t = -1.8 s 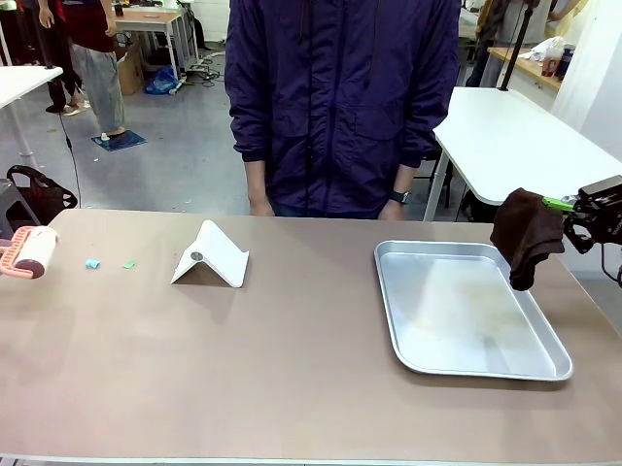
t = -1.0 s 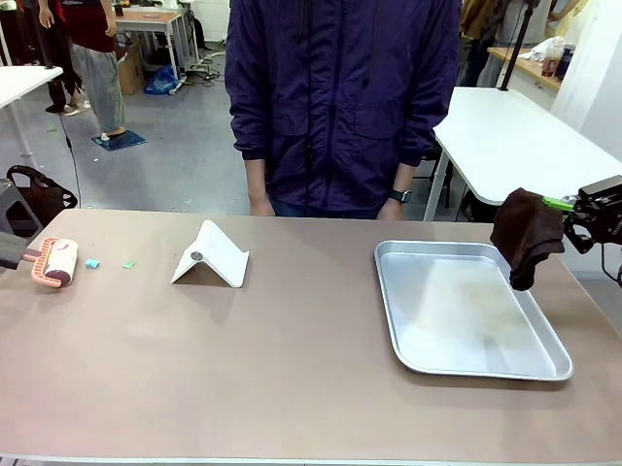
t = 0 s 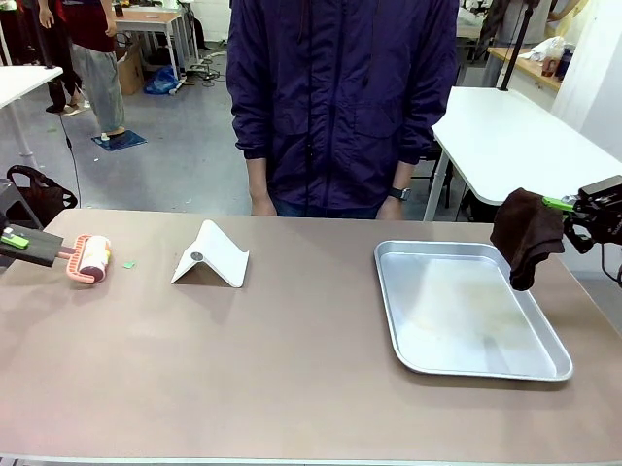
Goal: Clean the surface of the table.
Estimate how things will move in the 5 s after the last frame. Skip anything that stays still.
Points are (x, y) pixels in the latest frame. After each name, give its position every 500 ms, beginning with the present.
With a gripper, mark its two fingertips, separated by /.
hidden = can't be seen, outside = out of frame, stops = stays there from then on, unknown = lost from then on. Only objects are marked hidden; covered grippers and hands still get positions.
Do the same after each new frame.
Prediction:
lint roller with black handle: (64, 253) (88, 252) (111, 250) (75, 246) (23, 242) (2, 246) (1, 250) (2, 250) (2, 251) (14, 245) (79, 209)
dark brown cloth: (526, 234) (526, 234) (526, 234) (526, 234) (526, 234) (526, 234) (526, 234) (526, 234) (525, 233) (502, 226) (401, 215)
blue paper scrap: hidden hidden (150, 231) (101, 231) (40, 230) hidden hidden (2, 257) (2, 257) (27, 248) (143, 212)
robot's left gripper: (26, 248)/(22, 256) (70, 251)/(65, 259) (87, 253)/(83, 261) (49, 229)/(47, 238) outside outside outside outside outside outside (0, 195)/(3, 208)
robot's right gripper: (541, 207)/(543, 204) (541, 207)/(543, 204) (541, 207)/(543, 204) (541, 207)/(543, 204) (541, 207)/(543, 204) (541, 207)/(543, 204) (541, 207)/(543, 204) (541, 207)/(543, 204) (541, 207)/(543, 204) (522, 196)/(524, 192) (410, 180)/(410, 176)

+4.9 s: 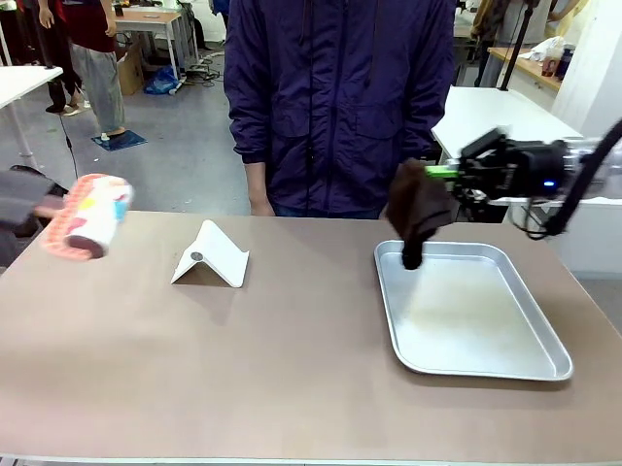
lint roller with black handle: (56, 209) (170, 211) (202, 234) (222, 232) (223, 232) (214, 239) (215, 243) (215, 243) (214, 246) stops
dark brown cloth: (418, 208) (333, 243) (310, 282) (340, 269) (337, 267) (328, 272) (330, 284) (330, 283) (330, 285) stops
blue paper scrap: (121, 209) (234, 225) (249, 249) hidden hidden hidden hidden hidden hidden hidden hidden
robot's left gripper: outside (122, 200)/(119, 209) (177, 221)/(169, 227) (206, 218)/(198, 222) (208, 217)/(199, 221) (198, 224)/(189, 228) (199, 228)/(190, 232) (199, 228)/(190, 232) (197, 234)/(189, 238) (199, 235)/(190, 239) (211, 220)/(175, 236)
robot's right gripper: (433, 178)/(433, 174) (337, 210)/(336, 206) (308, 256)/(307, 253) (337, 243)/(336, 240) (336, 242)/(335, 239) (328, 245)/(327, 243) (335, 257)/(333, 254) (334, 257)/(333, 254) (338, 265)/(336, 263) (337, 266)/(335, 262) (342, 275)/(331, 259)

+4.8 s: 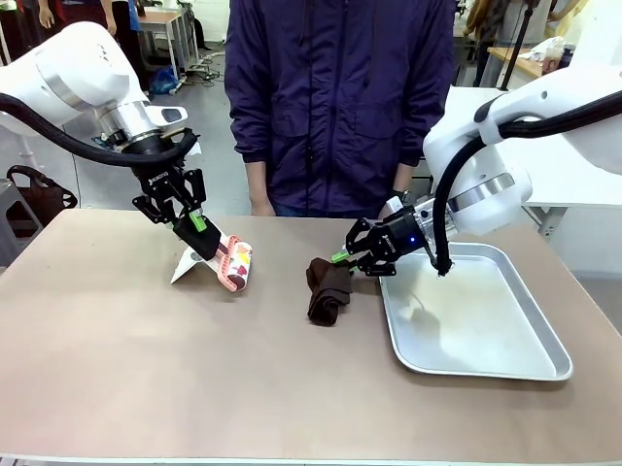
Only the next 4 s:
robot's left gripper: (206, 228)/(182, 239) (208, 218)/(174, 233) (188, 209)/(150, 228) (106, 199)/(80, 232) (37, 199)/(45, 244) (33, 183)/(53, 229) stops
robot's right gripper: (349, 278)/(331, 249) (351, 283)/(331, 251) (361, 279)/(334, 250) (389, 257)/(365, 221) (458, 242)/(457, 189) (503, 270)/(513, 215) (506, 275)/(517, 219) stops

